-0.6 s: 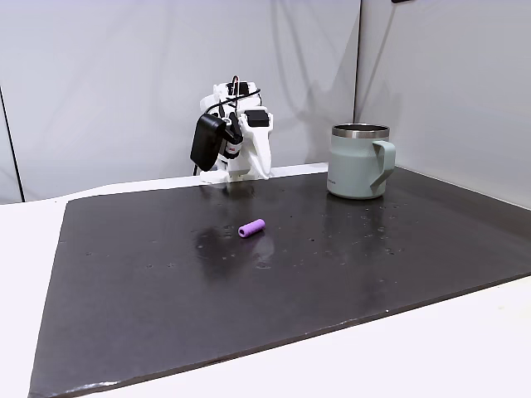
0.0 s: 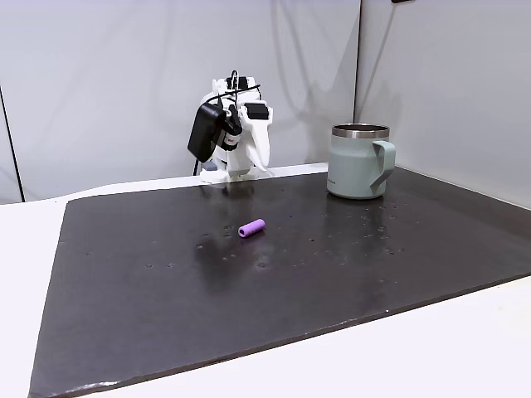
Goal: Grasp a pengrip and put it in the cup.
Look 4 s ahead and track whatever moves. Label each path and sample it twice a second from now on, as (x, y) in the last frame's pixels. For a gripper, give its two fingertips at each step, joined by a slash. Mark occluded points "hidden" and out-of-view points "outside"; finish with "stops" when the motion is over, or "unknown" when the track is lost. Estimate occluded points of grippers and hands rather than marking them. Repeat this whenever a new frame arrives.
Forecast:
purple pen grip: (251, 228) (251, 228) (251, 228) (251, 228) (251, 228) (249, 227) (247, 212) (278, 152) (324, 108)
white robot gripper: (263, 171)/(266, 167) (255, 173)/(265, 170) (248, 176)/(264, 173) (241, 184)/(263, 183) (238, 215)/(259, 221) (234, 228)/(249, 234) (240, 213)/(247, 216) (271, 153)/(279, 155) (318, 109)/(326, 109)

